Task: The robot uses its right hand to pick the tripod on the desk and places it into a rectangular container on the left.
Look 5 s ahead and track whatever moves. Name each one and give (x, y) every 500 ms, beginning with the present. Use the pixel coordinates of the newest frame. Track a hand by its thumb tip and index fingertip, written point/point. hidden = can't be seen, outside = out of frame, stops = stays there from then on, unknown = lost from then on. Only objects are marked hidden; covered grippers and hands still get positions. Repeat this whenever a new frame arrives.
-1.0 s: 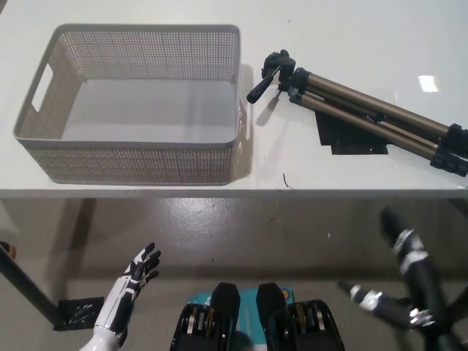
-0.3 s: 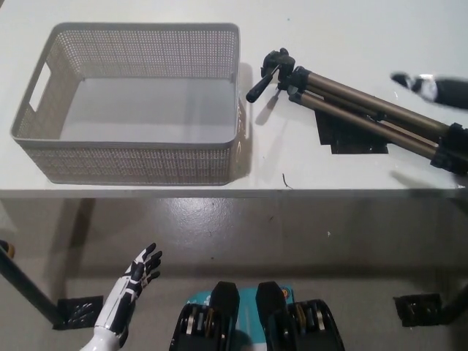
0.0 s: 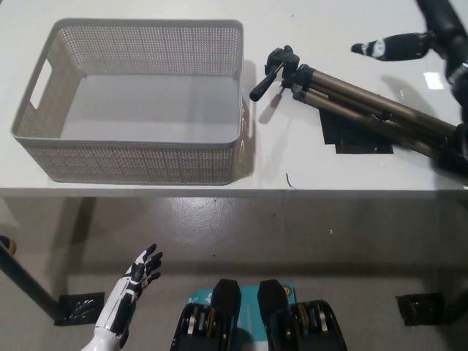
bronze and black tripod: (371, 113) (371, 113) (371, 113) (379, 116) (376, 108) (368, 80) (372, 32) (287, 17) (160, 47) (160, 73) (177, 93)
left robot hand: (141, 264)/(155, 245) (142, 265)/(156, 245) (144, 265)/(159, 244) (145, 265)/(160, 243) (145, 264)/(160, 244) (144, 271)/(158, 251) (142, 282)/(157, 261) (144, 285)/(159, 265) (149, 289)/(163, 269) (155, 297)/(170, 278) (158, 295)/(173, 275)
right robot hand: (351, 48)/(403, 0) (350, 117)/(353, 52) (351, 141)/(358, 83) (371, 136)/(382, 98) (371, 130)/(382, 91) (361, 102)/(375, 66) (344, 26)/(362, 11) (260, 23)/(266, 1) (156, 72)/(147, 12) (161, 89)/(150, 28) (181, 68)/(182, 20)

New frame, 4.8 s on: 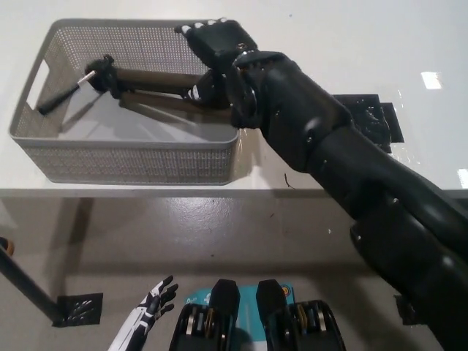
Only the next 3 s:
left robot hand: (157, 296)/(172, 276) (160, 294)/(175, 274) (161, 293)/(176, 273) (161, 289)/(176, 269) (161, 274)/(175, 254) (158, 261)/(173, 240) (149, 263)/(164, 244)
right robot hand: (183, 95)/(175, 30) (178, 27)/(194, 5) outside (339, 257)/(377, 186) (337, 280)/(378, 219) (337, 302)/(377, 249) (337, 292)/(372, 243)

